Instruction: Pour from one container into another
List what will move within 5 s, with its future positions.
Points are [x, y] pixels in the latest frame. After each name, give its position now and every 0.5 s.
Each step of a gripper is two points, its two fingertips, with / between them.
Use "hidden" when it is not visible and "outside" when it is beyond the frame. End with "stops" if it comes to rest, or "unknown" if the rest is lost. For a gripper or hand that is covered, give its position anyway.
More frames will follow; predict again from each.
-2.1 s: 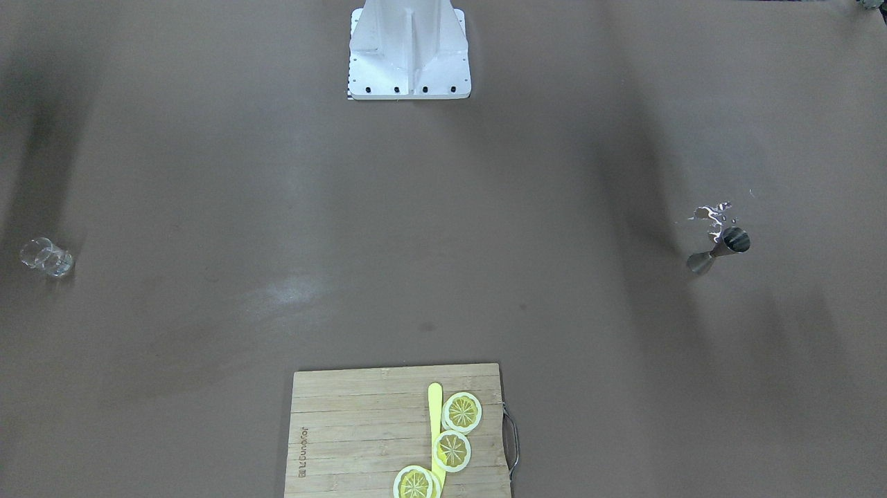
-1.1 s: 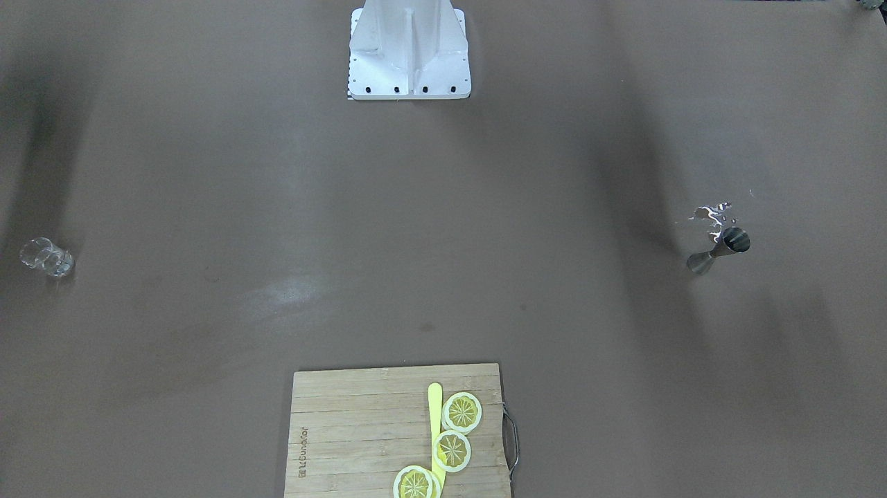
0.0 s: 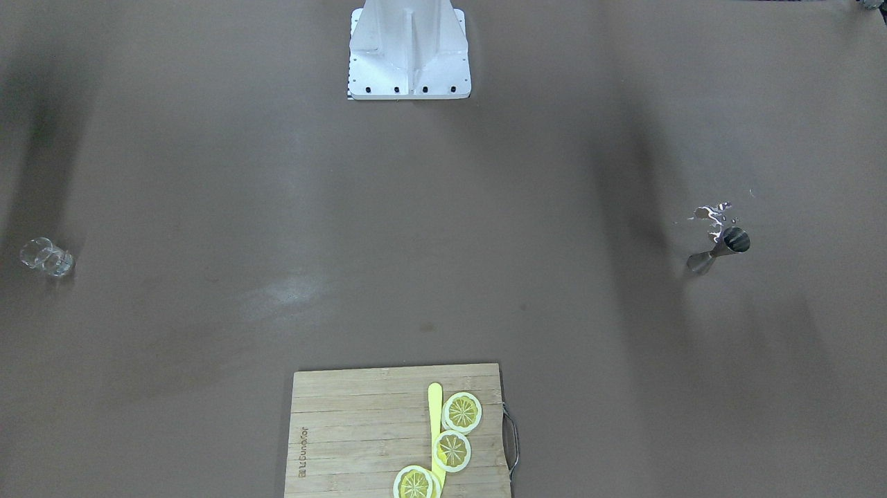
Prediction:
robot's left gripper: outside outside outside outside outside outside/[856, 185] [809, 185]/[771, 196] [785, 183]/[743, 189] [772, 187]/[725, 188] [786, 202]/[735, 206] [752, 206]/[702, 209]
robot's right gripper: outside outside outside outside outside outside outside outside outside [42, 209]/outside [64, 219]/[9, 222]

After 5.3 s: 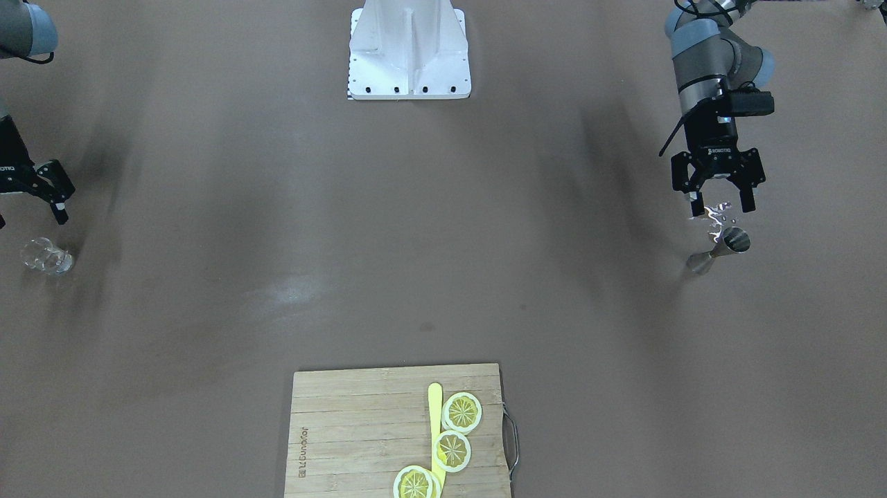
robot's left gripper: [748, 212]/[701, 216] [749, 220]/[705, 225] [750, 230]/[706, 236] [757, 239]/[714, 246] [760, 249]/[717, 259] [757, 261]/[715, 273] [752, 267]/[712, 278] [746, 270]/[710, 280] stops
robot's right gripper: [60, 224]/[5, 228] [51, 232]/outside [78, 244]/[22, 254] [80, 248]/[23, 258] [80, 253]/[22, 263] [71, 258]/[17, 266] [65, 262]/[23, 268] [67, 267]/[30, 273] stops

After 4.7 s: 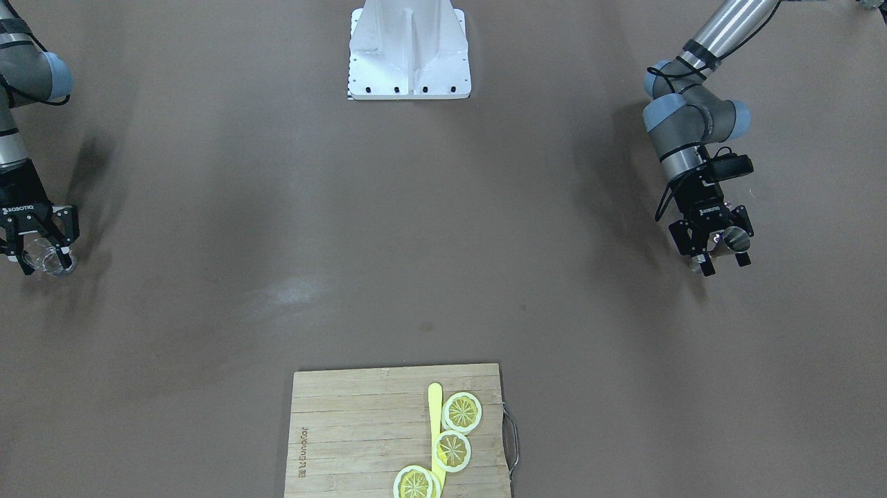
small clear glass cup: [49, 257] [54, 254] [62, 249] [99, 234] [117, 228] [126, 226] [133, 224] [135, 222] [166, 215] [191, 203] [211, 189]
steel double-cone jigger: [719, 250] [719, 250] [719, 250] [719, 250] [719, 250] [717, 249] [711, 246] [684, 241] [639, 236] [575, 225] [505, 210]
robot's left gripper: [745, 266]/[712, 275] [743, 263]/[710, 272] [738, 264]/[711, 271] [732, 266]/[716, 269] [729, 265]/[716, 268] [727, 265]/[717, 268] [717, 262]/[708, 264] [691, 258]/[682, 259] [649, 256]/[637, 257] [577, 248]/[565, 247] [502, 231]/[492, 226]
robot's right gripper: [64, 268]/[31, 273] [65, 266]/[31, 272] [81, 260]/[48, 268] [123, 244]/[91, 257] [151, 234]/[122, 249] [158, 233]/[129, 248] [158, 232]/[129, 248] [159, 231]/[131, 247] [188, 224]/[162, 241] [214, 201]/[189, 220] [235, 186]/[212, 206]

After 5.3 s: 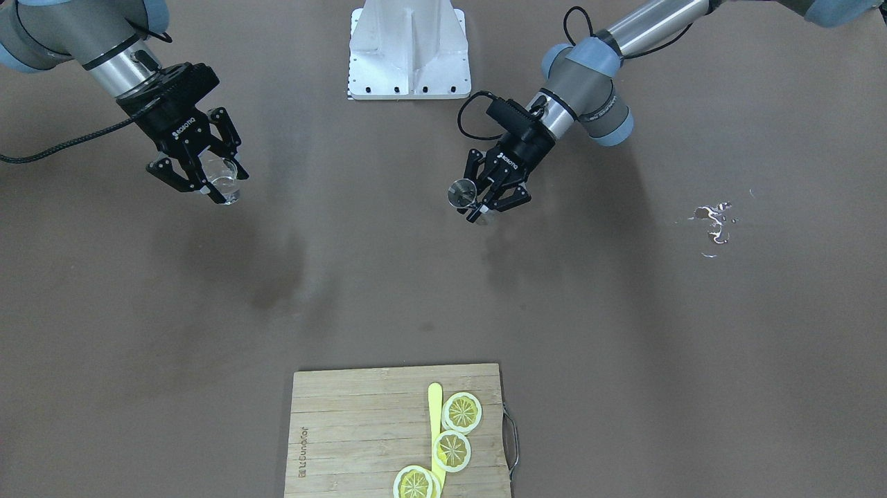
small clear glass cup: [222, 181] [242, 175] [262, 169] [282, 164] [299, 149] [312, 147] [320, 147] stops
steel double-cone jigger: [468, 202] [444, 198] [419, 195] [395, 191] [381, 193] [369, 187] [363, 181] [363, 178] stops
robot's left gripper: [470, 222]/[462, 215] [441, 207]/[435, 199] [409, 202]/[406, 193] [388, 205]/[386, 197] [374, 209]/[372, 200] [360, 201]/[358, 192] [354, 192]/[352, 184] stops
robot's right gripper: [245, 184]/[224, 205] [257, 187]/[239, 209] [269, 191]/[255, 214] [297, 173]/[285, 198] [313, 153]/[303, 180] [324, 149]/[315, 176] [330, 144]/[321, 172] [332, 140]/[323, 167] stops

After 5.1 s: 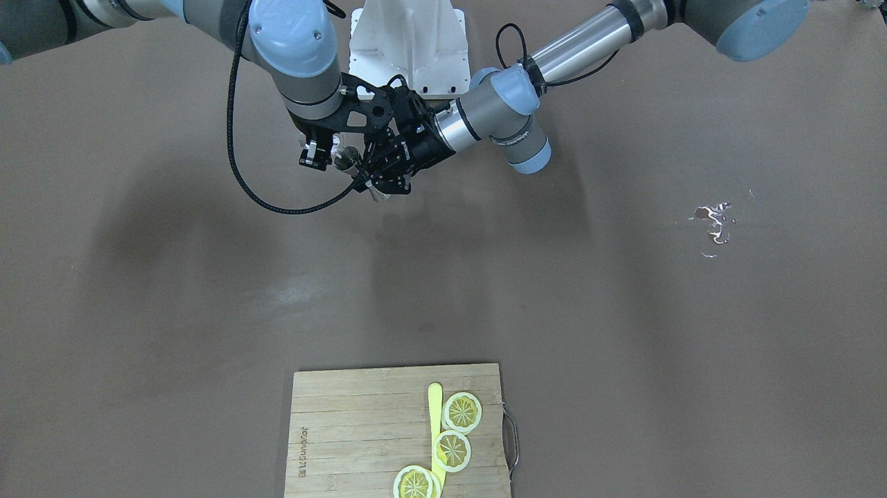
small clear glass cup: [323, 144] [323, 145] [323, 147] [323, 147] [317, 147] [304, 147] [277, 152] [191, 175] [105, 198] [47, 218] [3, 237]
steel double-cone jigger: [362, 173] [362, 173] [362, 173] [362, 173] [362, 173] [362, 172] [364, 170] [378, 161] [391, 152] [445, 134] [517, 112]
robot's left gripper: [355, 189]/[354, 181] [356, 189]/[354, 181] [355, 188]/[354, 180] [355, 188]/[354, 180] [355, 188]/[354, 180] [355, 188]/[354, 179] [354, 186]/[353, 178] [355, 181]/[354, 172] [372, 169]/[370, 161] [428, 158]/[425, 149] [506, 131]/[501, 123]
robot's right gripper: [337, 136]/[328, 163] [337, 139]/[329, 167] [339, 140]/[330, 168] [338, 140]/[330, 168] [338, 138]/[330, 166] [333, 141]/[326, 169] [285, 150]/[275, 179] [207, 173]/[187, 201] [129, 202]/[101, 227] [66, 215]/[34, 238] [15, 236]/outside

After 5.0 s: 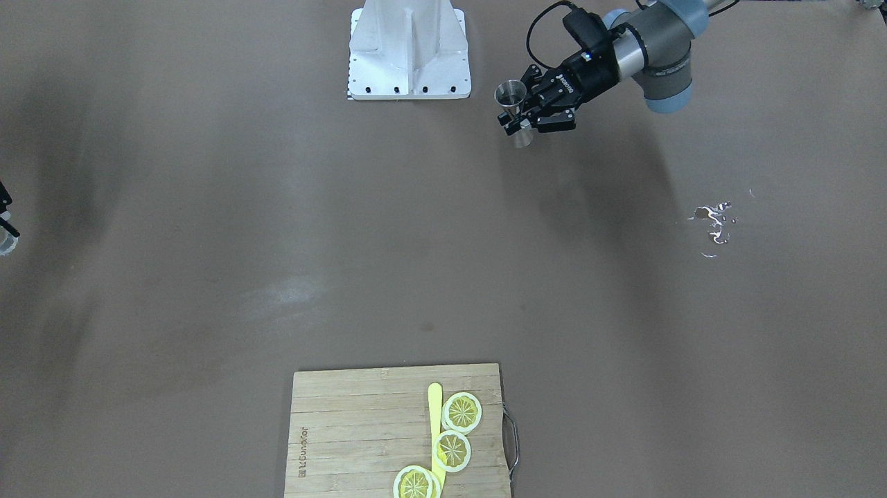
small clear glass cup: [3, 237] [2, 242] [0, 248] [3, 250] [8, 252] [12, 253] stops
steel double-cone jigger: [516, 112] [566, 105] [617, 98] [649, 110] [677, 128] [701, 145] [717, 163] [733, 183] [749, 203] [750, 229] [750, 256]
robot's left gripper: [504, 132]/[499, 124] [571, 113]/[565, 106] [616, 117]/[608, 110] [635, 123]/[625, 117] [674, 145]/[661, 141] [703, 168]/[688, 167] [723, 185]/[709, 186] [744, 200]/[731, 203] [759, 219]/[748, 223] [761, 241]/[751, 246] [759, 278]/[750, 284]
robot's right gripper: [16, 235]/outside [2, 246]/outside [4, 249]/outside [18, 251]/outside [26, 252]/outside [31, 252]/[1, 270] [34, 253]/[4, 271] [39, 246]/outside [41, 238]/outside [29, 219]/outside outside

